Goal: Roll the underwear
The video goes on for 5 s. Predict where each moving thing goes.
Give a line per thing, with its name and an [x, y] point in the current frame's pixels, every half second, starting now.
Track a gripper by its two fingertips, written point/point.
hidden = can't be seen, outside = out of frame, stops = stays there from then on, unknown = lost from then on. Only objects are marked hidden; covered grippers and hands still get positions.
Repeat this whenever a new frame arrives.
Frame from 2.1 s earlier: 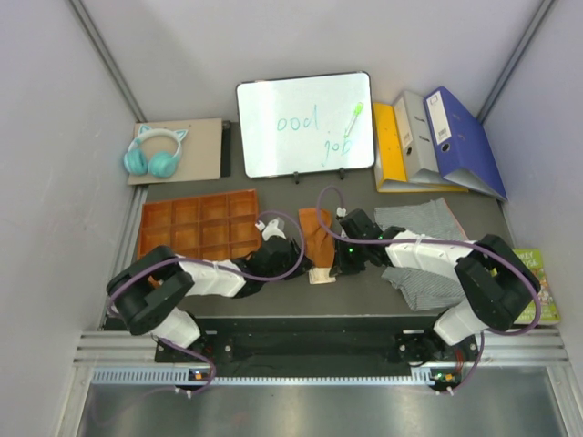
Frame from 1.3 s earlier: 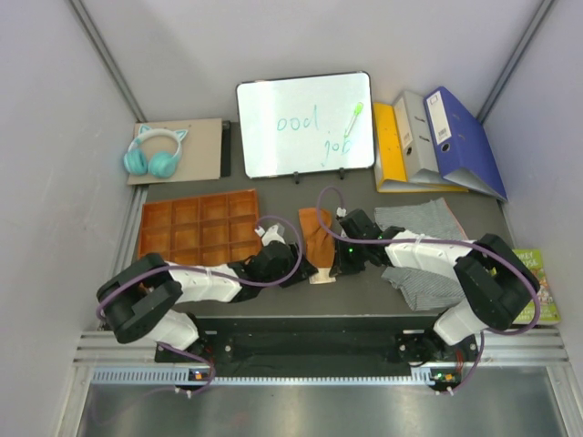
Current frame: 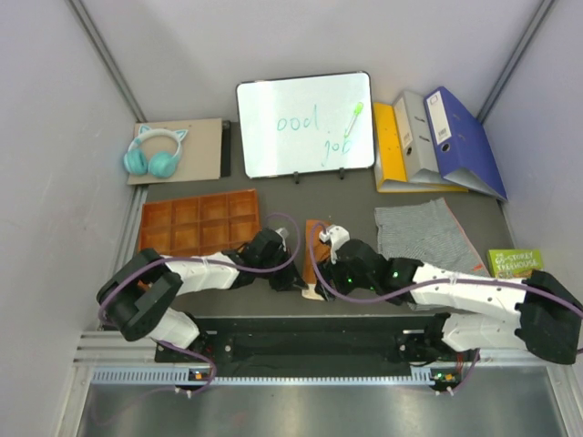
orange underwear: [318, 259] [316, 264] [315, 266] [316, 268] [315, 268] [312, 268] [309, 268] stops
orange compartment tray: [199, 228] [199, 229] [199, 233] [199, 234] [199, 234] [192, 236] [187, 238] stops
robot's left gripper: [306, 287]/[306, 287] [300, 294]/[300, 294] [299, 295]/[299, 295] [299, 295]/[299, 295] [297, 295]/[299, 294] [284, 295]/[295, 286] [276, 280]/[288, 273] [273, 289]/[282, 285] [277, 292]/[287, 291] [286, 292]/[295, 292] [291, 288]/[291, 288]
robot's right gripper: [316, 288]/[333, 275] [309, 304]/[321, 286] [300, 315]/[309, 296] [303, 309]/[309, 296] [303, 303]/[304, 301] [299, 307]/[300, 305] [299, 303]/[299, 301] [297, 305]/[298, 303] [298, 303]/[299, 302] [298, 303]/[299, 302] [296, 299]/[306, 288]

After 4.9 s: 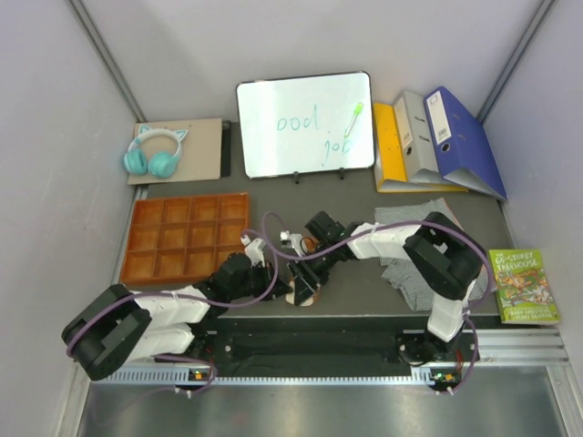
robot's left gripper: [291, 289]/[291, 289] [294, 285]/[294, 285] [294, 285]/[294, 285] [294, 284]/[295, 284] [286, 281]/[298, 276] [297, 280]/[297, 280] [295, 285]/[295, 285] [296, 285]/[296, 285] [296, 285]/[296, 285] [298, 285]/[298, 285] [289, 284]/[297, 280]
robot's right gripper: [296, 304]/[302, 296] [310, 296]/[328, 287] [304, 289]/[320, 284] [311, 287]/[311, 287] [311, 287]/[311, 287] [308, 287]/[314, 286] [313, 292]/[331, 278] [307, 299]/[318, 284] [303, 300]/[312, 286] [304, 300]/[311, 289] [305, 297]/[307, 294]

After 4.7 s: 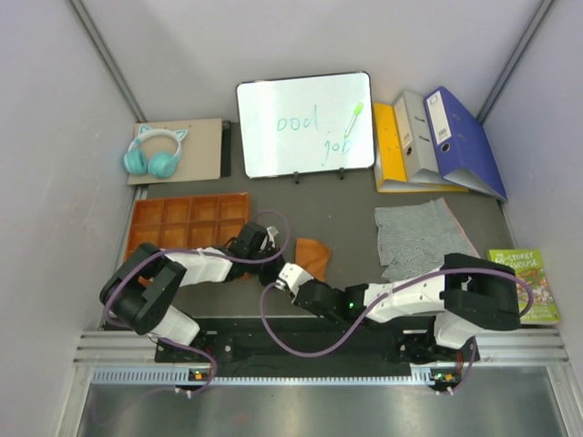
robot's left gripper: [297, 285]/[298, 285] [284, 281]/[294, 276] [276, 286]/[286, 283] [283, 281]/[292, 281] [288, 285]/[296, 285] [298, 280]/[298, 280] [297, 280]/[297, 280] [300, 279]/[300, 279] [300, 278]/[300, 278] [295, 274]/[305, 270] [282, 274]/[298, 269]
robot's right gripper: [306, 295]/[308, 292] [305, 297]/[307, 294] [301, 303]/[303, 300] [300, 300]/[302, 298] [300, 298]/[302, 297] [299, 295]/[308, 289] [315, 290]/[328, 277] [313, 290]/[327, 280] [314, 288]/[318, 285] [317, 284]/[317, 284] [317, 284]/[317, 284]

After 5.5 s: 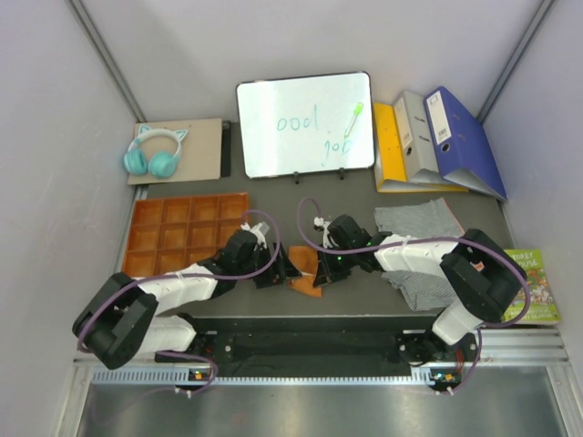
robot's left gripper: [284, 281]/[301, 274] [294, 276]/[295, 275] [299, 276]/[299, 276] [298, 278]/[298, 278] [297, 280]/[297, 280] [297, 279]/[297, 279] [286, 279]/[294, 276] [278, 282]/[289, 279] [280, 283]/[295, 281] [287, 281]/[292, 280] [296, 277]/[296, 277]
robot's right gripper: [317, 284]/[317, 284] [316, 284]/[316, 284] [318, 273]/[336, 265] [305, 289]/[318, 271] [306, 291]/[312, 279] [305, 289]/[310, 279] [304, 287]/[306, 283] [302, 286]/[305, 283] [297, 291]/[300, 290] [296, 291]/[298, 291] [299, 287]/[312, 283]

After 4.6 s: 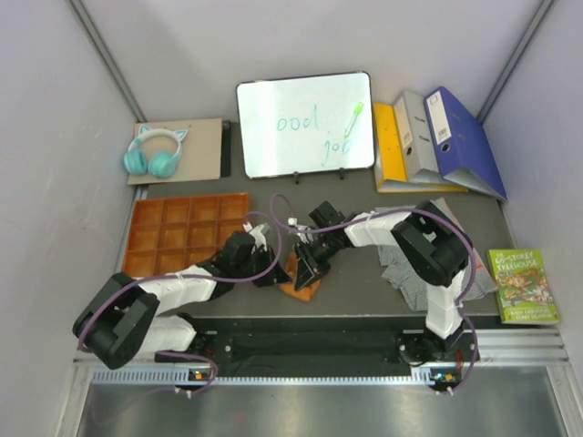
robot's left gripper: [290, 280]/[290, 280] [296, 277]/[296, 277] [298, 277]/[298, 277] [299, 277]/[299, 277] [299, 277]/[299, 277] [295, 278]/[302, 275] [278, 274]/[294, 270] [281, 267]/[297, 264] [288, 263]/[304, 260] [294, 265]/[306, 263] [301, 265]/[301, 265]
robot's right gripper: [296, 291]/[298, 290] [303, 285]/[317, 281] [315, 277]/[332, 268] [300, 291]/[313, 273] [303, 295]/[313, 279] [306, 289]/[306, 289] [308, 282]/[308, 282] [309, 280]/[309, 280] [310, 278]/[311, 278] [312, 277]/[312, 277] [312, 270]/[320, 272]

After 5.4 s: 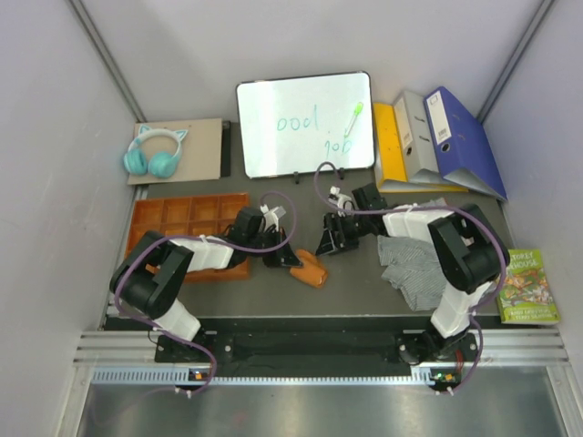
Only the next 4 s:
orange underwear: [309, 269] [308, 270] [308, 270] [312, 272] [313, 257] [286, 235] [281, 232] [270, 237] [258, 242]
robot's left gripper: [302, 266]/[302, 266] [299, 265]/[299, 265] [298, 266]/[298, 266] [284, 265]/[296, 260] [264, 228]/[280, 224] [265, 232]/[277, 226] [272, 231]/[280, 226] [278, 231]/[279, 231] [256, 236]/[258, 235]
robot's right gripper: [316, 254]/[328, 253] [299, 260]/[307, 254] [301, 267]/[303, 264] [309, 267]/[309, 267] [309, 249]/[309, 249] [285, 225]/[285, 225] [281, 223]/[281, 223] [282, 225]/[282, 225] [291, 225]/[305, 228]

